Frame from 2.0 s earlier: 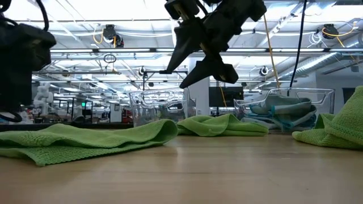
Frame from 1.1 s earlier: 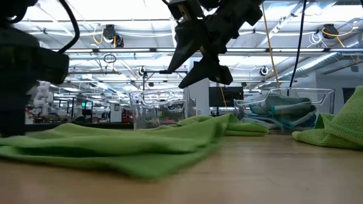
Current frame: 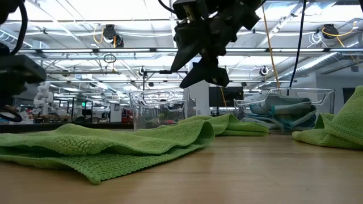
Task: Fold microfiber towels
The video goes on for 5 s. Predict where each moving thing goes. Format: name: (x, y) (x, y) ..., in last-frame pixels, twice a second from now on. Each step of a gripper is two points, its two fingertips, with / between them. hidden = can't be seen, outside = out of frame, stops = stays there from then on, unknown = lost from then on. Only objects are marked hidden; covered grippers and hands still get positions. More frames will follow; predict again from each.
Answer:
green microfiber towel: (95, 148) (95, 148) (95, 148) (94, 149) (92, 149) (87, 149) (78, 147) (73, 142) (72, 138) (71, 134) (70, 131)
robot's left gripper: outside outside outside outside outside outside outside (37, 108)/(37, 108) (39, 104)/(39, 104) (37, 94)/(37, 94) (29, 94)/(29, 94)
robot's right gripper: (173, 71)/(182, 85) (178, 74)/(186, 88) (177, 77)/(185, 89) (179, 79)/(186, 91) (189, 85)/(195, 96) (200, 91)/(205, 101) (133, 16)/(139, 34) (115, 65)/(124, 81) (113, 63)/(114, 74) (98, 85)/(102, 93) (98, 91)/(97, 95)

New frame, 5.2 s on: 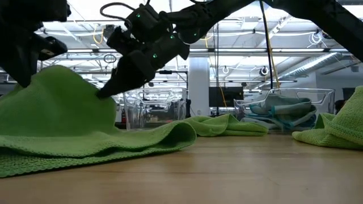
green microfiber towel: (70, 129) (69, 127) (74, 126) (78, 124) (82, 122) (81, 125) (74, 138) stops
robot's left gripper: (30, 87)/(30, 87) (25, 83)/(25, 83) (24, 83)/(24, 83) (25, 94)/(25, 94) (46, 89)/(46, 89) (58, 90)/(57, 90) (39, 104)/(38, 106) (24, 97)/(26, 91) (25, 109)/(47, 96) (58, 124)/(84, 115) (77, 132)/(95, 126)
robot's right gripper: (99, 94)/(98, 95) (100, 96)/(99, 94) (97, 95)/(96, 94) (119, 80)/(119, 80) (135, 67)/(135, 67) (128, 60)/(129, 61) (140, 30)/(147, 41) (128, 10)/(140, 30) (122, 20)/(138, 47) (134, 3)/(146, 33) (142, 13)/(153, 41)

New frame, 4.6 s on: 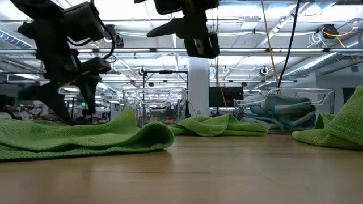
robot's left gripper: (68, 123)/(91, 114) (81, 133)/(97, 126) (81, 128)/(82, 128) (70, 110)/(71, 109) (45, 109)/(46, 109) (37, 112)/(38, 112) (18, 115)/(45, 109) (35, 111)/(57, 105) (47, 120)/(60, 115) (35, 131)/(43, 127) (25, 140)/(24, 140)
robot's right gripper: (138, 3)/(150, 33) (142, 15)/(153, 42) (148, 21)/(159, 48) (152, 32)/(162, 56) (152, 37)/(162, 59) (152, 40)/(162, 61) (162, 48)/(173, 68) (164, 46)/(175, 67) (175, 61)/(187, 82) (181, 64)/(193, 87) (182, 64)/(192, 86)

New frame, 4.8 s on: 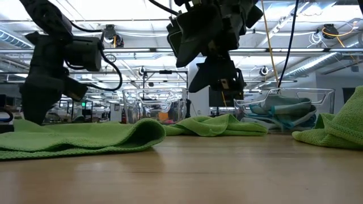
green microfiber towel: (68, 139) (71, 137) (74, 137) (78, 140) (78, 141) (83, 141) (88, 141) (91, 141) (93, 140) (94, 138) (94, 137)
robot's left gripper: (26, 138)/(28, 136) (25, 142)/(22, 143) (62, 118)/(62, 118) (36, 135)/(36, 135) (47, 134)/(47, 135) (61, 131)/(61, 132) (74, 126)/(73, 126) (68, 123)/(68, 123) (64, 114)/(63, 115) (69, 112)/(69, 112) (72, 109)/(71, 110)
robot's right gripper: (180, 66)/(191, 88) (182, 63)/(192, 85) (145, 50)/(155, 71) (139, 64)/(153, 84) (88, 78)/(88, 79) (108, 146)/(108, 147) (93, 122)/(93, 122) (129, 81)/(144, 96) (133, 93)/(144, 106) (134, 91)/(143, 105) (131, 108)/(140, 117)

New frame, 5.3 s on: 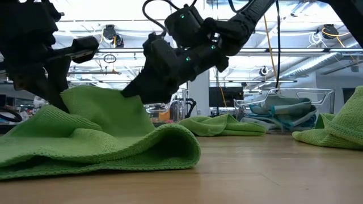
green microfiber towel: (94, 137) (95, 139) (96, 131) (96, 117) (92, 108) (92, 114) (93, 114) (93, 113) (94, 115) (94, 113) (91, 109)
robot's left gripper: (71, 111)/(70, 111) (61, 119)/(61, 119) (65, 105)/(64, 105) (68, 75)/(67, 74) (40, 48)/(39, 47) (34, 80)/(33, 79) (28, 95)/(27, 94) (27, 79)/(26, 78) (41, 86)/(40, 85) (41, 58)/(40, 58) (18, 73)/(16, 72)
robot's right gripper: (123, 93)/(128, 102) (128, 101)/(128, 101) (135, 71)/(135, 71) (142, 46)/(142, 46) (150, 33)/(151, 34) (160, 56)/(160, 56) (179, 66)/(179, 67) (174, 59)/(174, 59) (172, 67)/(172, 67) (173, 65)/(173, 65) (178, 61)/(178, 62)

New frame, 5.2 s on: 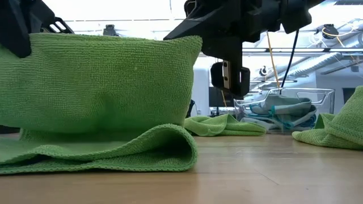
green microfiber towel: (90, 107) (82, 119) (79, 133) (79, 139) (79, 139) (79, 139) (84, 139) (89, 139) stops
robot's left gripper: (4, 64)/(2, 63) outside (8, 65)/outside outside outside/(1, 81) (18, 90)/(31, 80) (17, 93)/(29, 83) (46, 57)/(46, 37) (71, 92)/(57, 81) outside outside
robot's right gripper: (181, 60)/(181, 60) (194, 62)/(196, 71) (187, 46)/(190, 72) (177, 65)/(190, 95) (179, 69)/(203, 104) (147, 88)/(173, 133) (138, 92)/(159, 128) (135, 82)/(151, 115) (148, 62)/(161, 96) (196, 13)/(174, 46) (159, 125)/(139, 104)

